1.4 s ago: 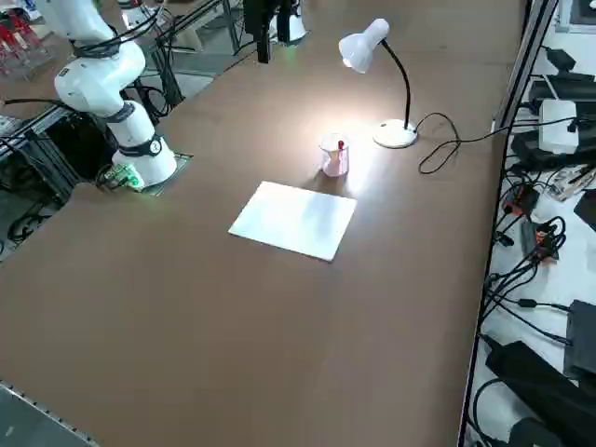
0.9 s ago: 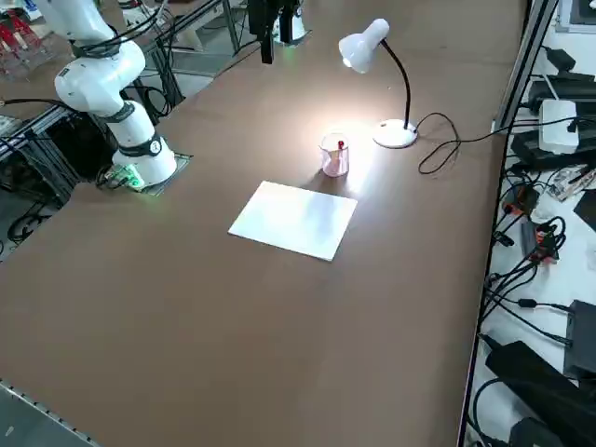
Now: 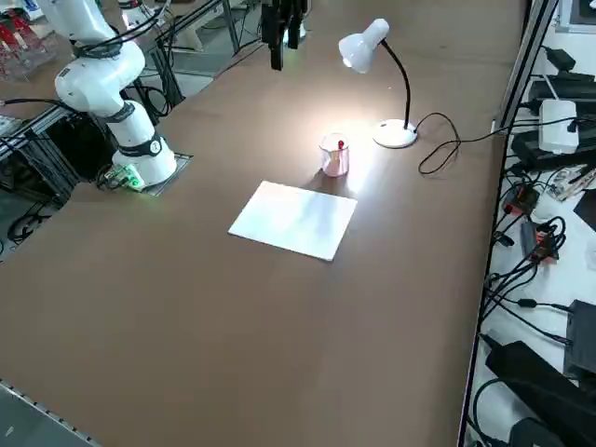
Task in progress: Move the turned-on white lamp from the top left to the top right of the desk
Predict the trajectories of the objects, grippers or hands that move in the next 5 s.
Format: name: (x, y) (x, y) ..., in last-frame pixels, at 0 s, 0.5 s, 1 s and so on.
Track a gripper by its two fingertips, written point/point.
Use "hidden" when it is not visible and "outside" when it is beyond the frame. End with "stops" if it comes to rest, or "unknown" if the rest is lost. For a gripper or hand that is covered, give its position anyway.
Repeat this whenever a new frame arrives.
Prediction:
white gooseneck desk lamp: (381, 87) (381, 87) (381, 87) (381, 87) (381, 87) (381, 87) (381, 87) (386, 88) (396, 90) (406, 93) (392, 130)
gripper: (278, 68)/(295, 48) (313, 37)/(322, 18) (331, 11)/outside (349, 25)/(358, 13) (362, 33)/(370, 22) (372, 35)/(379, 23) (377, 43)/(384, 32) (381, 45)/(386, 35) (394, 33)/(401, 21) (410, 29)/(424, 14) (406, 69)/(431, 55)

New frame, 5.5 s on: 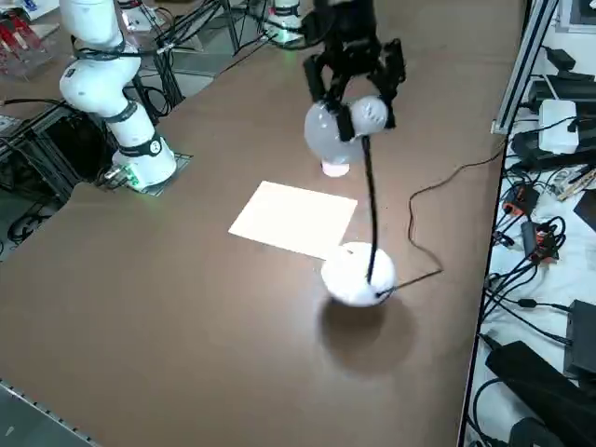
white gooseneck desk lamp: (353, 201) (332, 213) (310, 224) (308, 225) (319, 219) (327, 217) (334, 220) (341, 223) (345, 223) (339, 227) (331, 231)
gripper: (352, 139)/(390, 128) (291, 186)/(333, 182) (283, 189)/(325, 189) (293, 184)/(334, 185) (304, 179)/(342, 180) (315, 175)/(354, 173) (323, 175)/(361, 172) (329, 178)/(367, 172) (332, 180)/(368, 170) (327, 186)/(363, 173) (320, 192)/(355, 180)

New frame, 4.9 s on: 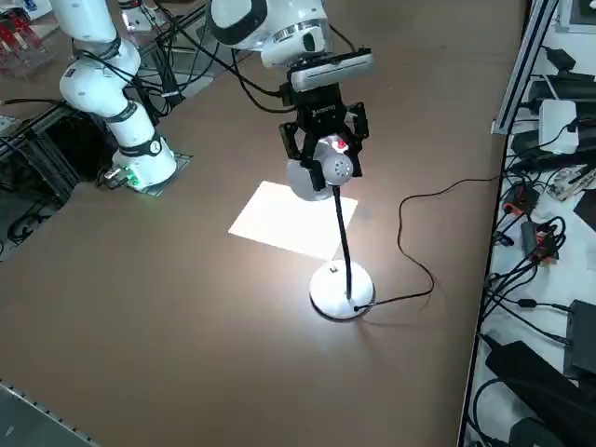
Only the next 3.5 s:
gripper: (322, 191)/(356, 180) (320, 191)/(354, 180) (313, 186)/(347, 177) (305, 185)/(347, 174) (293, 171)/(342, 161) (279, 129)/(327, 117) (256, 89)/(294, 71) (264, 66)/(285, 44)

